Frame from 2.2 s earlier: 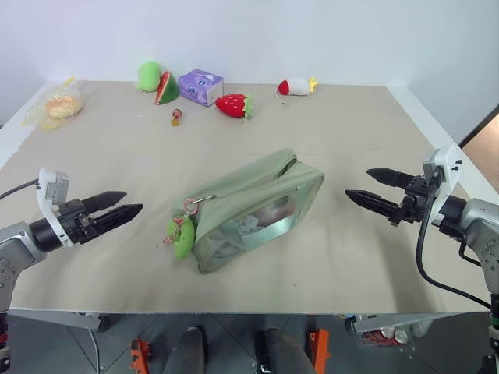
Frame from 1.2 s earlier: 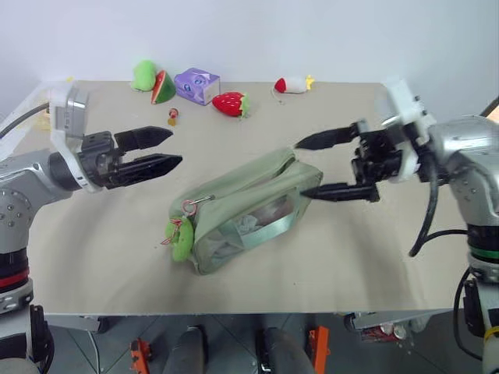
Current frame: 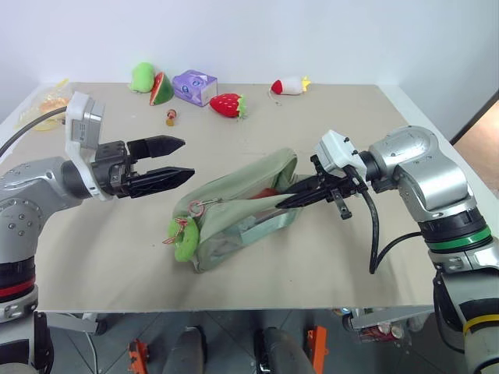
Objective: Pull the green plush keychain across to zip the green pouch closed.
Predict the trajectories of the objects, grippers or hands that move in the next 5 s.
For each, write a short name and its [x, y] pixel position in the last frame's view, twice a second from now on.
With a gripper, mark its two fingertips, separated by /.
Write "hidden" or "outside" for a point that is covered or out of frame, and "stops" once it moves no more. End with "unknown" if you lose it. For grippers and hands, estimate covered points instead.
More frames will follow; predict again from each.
green zippered pouch: [240, 210] [264, 155] [259, 166] [258, 173] stops
green plush keychain: [184, 238] [198, 136] [192, 142] [190, 150] [188, 151] [187, 151] [186, 151] [186, 151] [187, 150] [188, 148] [188, 144]
left gripper: [186, 143]/[196, 171] [178, 132]/[188, 160] [171, 127]/[181, 154] [167, 130]/[178, 154] [167, 136]/[179, 158] [168, 143]/[180, 164] [158, 149]/[173, 164] [149, 151]/[167, 157] [167, 152]/[184, 156] [181, 154]/[193, 157] [185, 149]/[188, 151]
right gripper: [281, 195]/[275, 206] [293, 138]/[283, 149] [279, 145]/[271, 156] [297, 133]/[292, 155] [325, 138]/[320, 164] [325, 152]/[317, 172] [322, 161]/[314, 174] [319, 164]/[313, 170] stops

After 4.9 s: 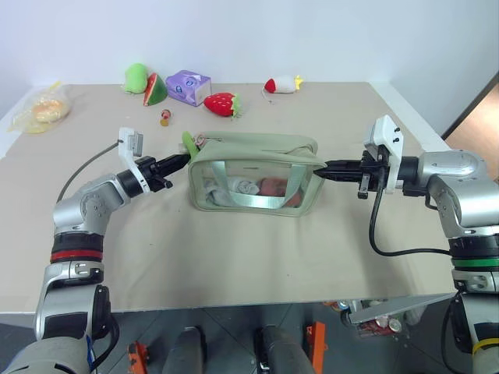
green plush keychain: [189, 146] [203, 135] [246, 128] [238, 132] [226, 134] [223, 135] [223, 135] [224, 134] stops
left gripper: [187, 154]/[191, 157] [196, 131]/[199, 134] [239, 113]/[241, 117] [221, 119]/[228, 131] [195, 121]/[207, 141] [187, 139]/[198, 161] [190, 159]/[198, 174] [199, 162]/[204, 169] [201, 163]/[205, 167] stops
right gripper: [319, 166]/[313, 172] [318, 166]/[312, 172] [317, 167]/[311, 173] [317, 166]/[311, 173] [317, 166]/[310, 172] [315, 166]/[309, 172] [315, 166]/[309, 172] [316, 165]/[308, 175] [333, 138]/[320, 157] [322, 103]/[310, 129] [259, 113]/[257, 143]

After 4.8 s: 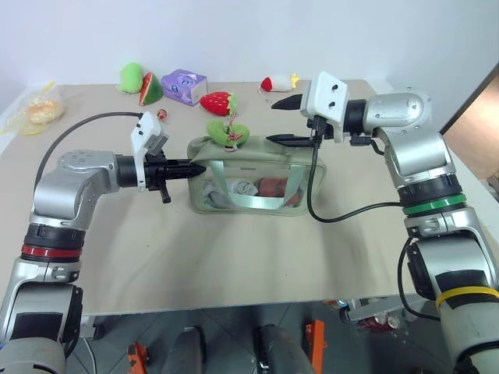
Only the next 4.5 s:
green plush keychain: [228, 133] [228, 133] [225, 131] [233, 128] [314, 112] [351, 161] [333, 191] [328, 196] stops
left gripper: [203, 164]/[207, 169] [203, 164]/[207, 169] [203, 164]/[207, 169] [203, 164]/[207, 169] [204, 164]/[208, 169] [207, 166]/[211, 171] [205, 168]/[210, 173] [183, 172]/[191, 180] [155, 177]/[167, 188] [136, 181]/[150, 190]
right gripper: [271, 108]/[266, 138] [242, 120]/[242, 150] [228, 129]/[229, 146] [243, 130]/[243, 139] [321, 117]/[318, 125] [356, 164]/[355, 169] [332, 191]/[331, 197] [340, 186]/[337, 194] [356, 173]/[350, 183] [355, 178]/[349, 189]

